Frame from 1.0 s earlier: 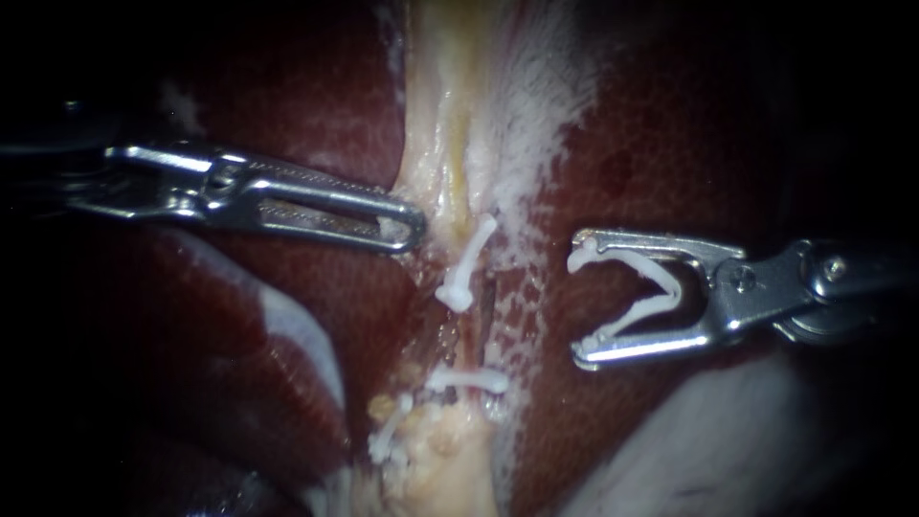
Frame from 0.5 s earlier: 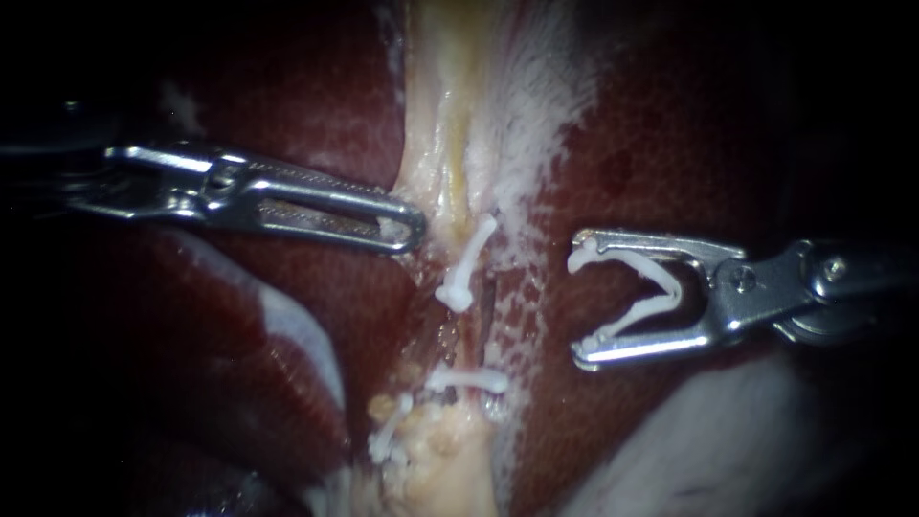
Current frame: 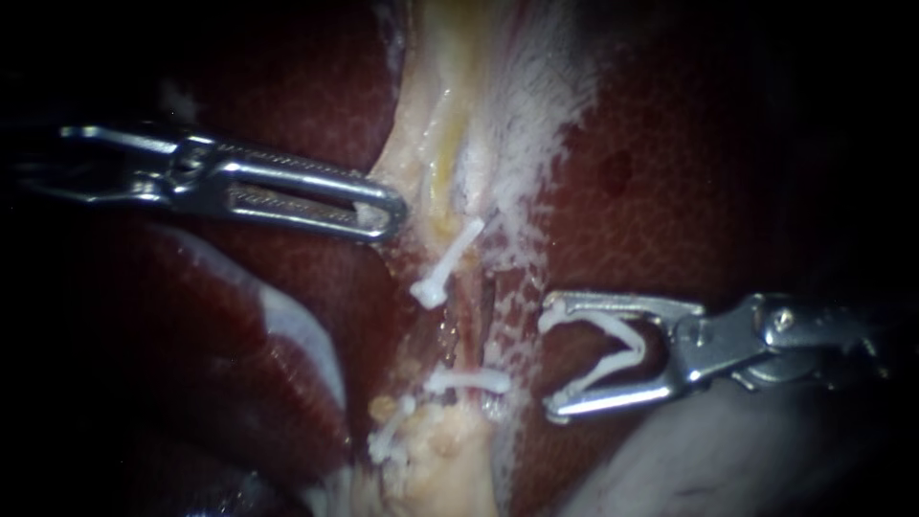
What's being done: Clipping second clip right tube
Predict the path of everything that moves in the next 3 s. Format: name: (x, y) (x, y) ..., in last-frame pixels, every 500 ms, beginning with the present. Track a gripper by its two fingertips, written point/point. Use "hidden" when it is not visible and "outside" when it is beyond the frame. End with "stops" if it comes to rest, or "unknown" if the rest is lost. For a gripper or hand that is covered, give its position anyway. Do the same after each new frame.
white surgical clip: (596, 355) (537, 363) (507, 375) (480, 387) (473, 391) (481, 382) (491, 381)
pale yellow gallbladder neck tissue: (438, 141) (428, 151) stops
left gripper: (405, 208)/(401, 223) (396, 231)/(391, 246) (392, 243)/(388, 257) stops
right gripper: (546, 300)/(547, 412) (495, 316)/(486, 414) (466, 327)/(458, 421) (441, 345)/(435, 436) (431, 362)/(430, 433) (436, 375)/(434, 399) (447, 376)/(444, 393)

